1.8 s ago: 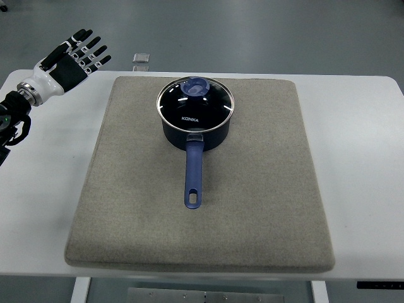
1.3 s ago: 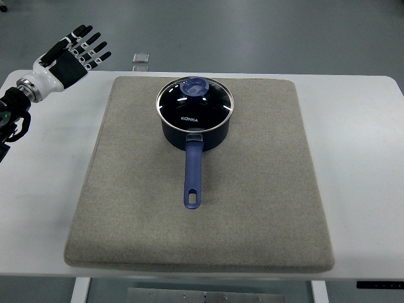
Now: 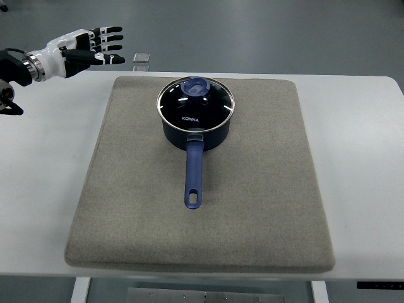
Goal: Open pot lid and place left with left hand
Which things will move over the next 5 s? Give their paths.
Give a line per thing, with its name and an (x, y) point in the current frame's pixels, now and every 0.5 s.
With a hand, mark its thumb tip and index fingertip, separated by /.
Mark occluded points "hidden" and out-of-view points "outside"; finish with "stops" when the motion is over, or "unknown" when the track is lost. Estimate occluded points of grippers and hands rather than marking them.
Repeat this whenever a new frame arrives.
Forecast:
glass pot lid with blue knob: (195, 104) (195, 104) (195, 104) (195, 104) (195, 104) (194, 104) (194, 105) (194, 105) (193, 105) (192, 101) (178, 92)
black and white robot hand: (124, 61)/(122, 29) (146, 79)/(160, 37) (166, 91)/(195, 47) (175, 101)/(211, 63) (177, 102)/(211, 76) (180, 102)/(209, 80) (182, 102)/(207, 82) (185, 102)/(207, 83) (185, 102)/(206, 83) (184, 97)/(205, 79) (170, 88)/(190, 68)

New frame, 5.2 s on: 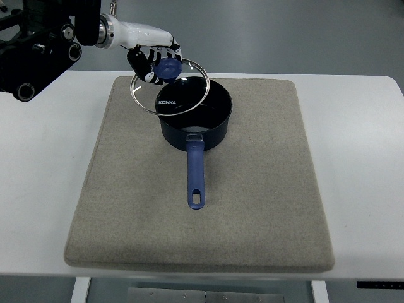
glass pot lid with blue knob: (170, 86) (139, 75) (103, 87) (104, 106) (117, 117) (121, 119) (122, 120) stops
black and white robot hand: (162, 83)/(181, 62) (130, 72)/(148, 50) (95, 85)/(110, 63) (96, 104)/(110, 83) (109, 116)/(123, 95) (114, 117)/(128, 97) (116, 118)/(129, 97) (116, 120)/(136, 88) (120, 96)/(131, 55) (110, 62)/(109, 26) (76, 45)/(91, 21)

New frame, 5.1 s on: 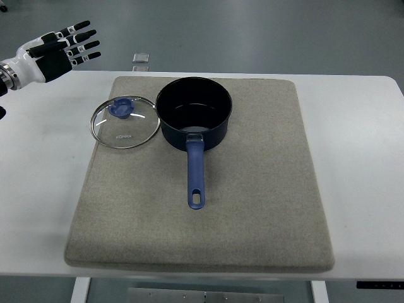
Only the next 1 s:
black and white robot hand: (67, 44)/(90, 23) (61, 44)/(87, 26) (62, 49)/(87, 32)

